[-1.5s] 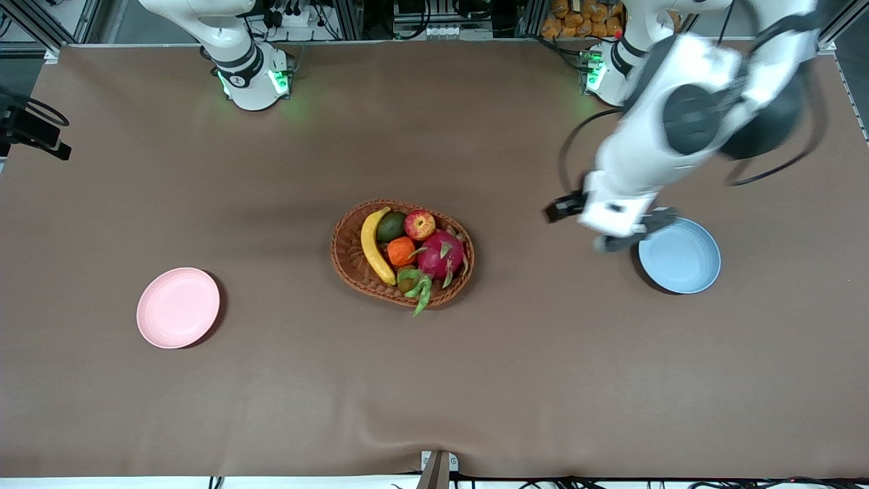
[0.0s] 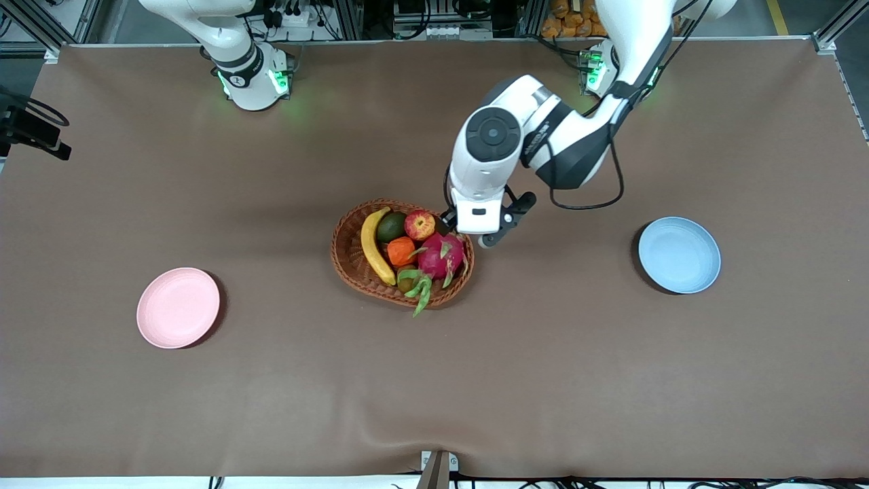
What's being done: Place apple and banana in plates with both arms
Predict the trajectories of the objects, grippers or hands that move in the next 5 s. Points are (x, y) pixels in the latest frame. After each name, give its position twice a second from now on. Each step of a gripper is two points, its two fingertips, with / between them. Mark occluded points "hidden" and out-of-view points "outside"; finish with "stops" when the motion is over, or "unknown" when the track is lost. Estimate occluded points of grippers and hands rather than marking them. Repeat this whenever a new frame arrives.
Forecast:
red apple: (420, 225) (420, 225) (420, 225) (420, 225) hidden hidden hidden hidden hidden (512, 221) (656, 228)
robot's left gripper: (449, 228)/(478, 199) (429, 227)/(455, 198) (415, 230)/(439, 202) (406, 231)/(430, 204) (406, 235)/(429, 209) (410, 238)/(432, 211) (410, 238)/(433, 212) (413, 237)/(430, 216) (414, 246)/(432, 222) (498, 233)/(519, 204) (649, 243)/(679, 220)
robot's right gripper: (11, 152)/(68, 155) (11, 152)/(68, 155) (12, 153)/(69, 156) (13, 153)/(69, 156) (13, 153)/(69, 156) (13, 153)/(70, 156) (13, 153)/(70, 156) (13, 153)/(70, 156) (13, 153)/(70, 156) (39, 163)/(95, 163) (114, 191)/(168, 184)

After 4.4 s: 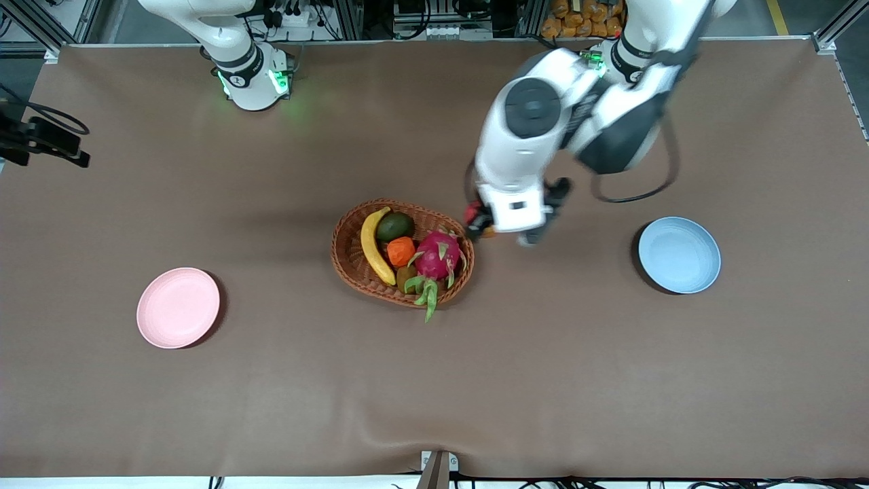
red apple: (482, 220) (636, 225) (708, 244) (688, 259) (682, 268) stops
robot's left gripper: (476, 235)/(495, 206) (624, 240)/(652, 215) (700, 257)/(725, 237) (676, 270)/(695, 251) (678, 279)/(697, 263) (673, 278)/(691, 262) (676, 278)/(700, 258) (739, 261)/(774, 239) (772, 229)/(821, 209) (794, 189)/(853, 173) (765, 157)/(823, 144)
robot's right gripper: (31, 161)/(87, 162) (100, 181)/(155, 175) (162, 214)/(213, 204) (244, 236)/(287, 224) (288, 245)/(328, 240) (317, 245)/(354, 246) (340, 249)/(365, 249) (349, 249)/(374, 250) (358, 245)/(382, 248) (363, 242)/(387, 246) (368, 243)/(383, 245)

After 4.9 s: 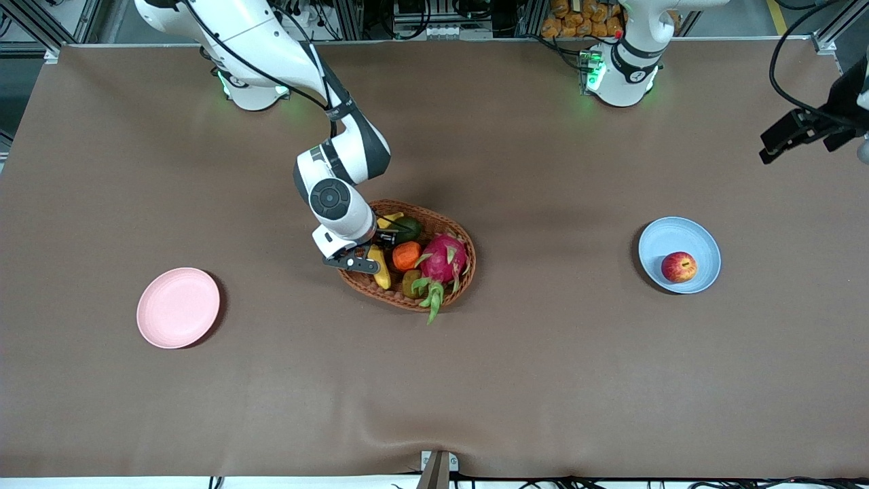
yellow banana: (377, 251) (361, 256) (309, 264) (239, 279) (181, 285) (174, 297) (172, 308) (164, 308) stops
robot's left gripper: (765, 159)/(824, 147) (764, 160)/(821, 148) (762, 162)/(819, 150) (769, 167)/(827, 155) (768, 178)/(826, 166) stops
robot's right gripper: (368, 243)/(383, 245) (355, 246)/(370, 248) (300, 255)/(317, 256) (222, 275)/(240, 273) (167, 279)/(184, 276) (156, 290)/(175, 286) (143, 300)/(182, 291) (129, 291)/(171, 279) (100, 264)/(147, 253) (58, 200)/(111, 194) (31, 168)/(87, 166)

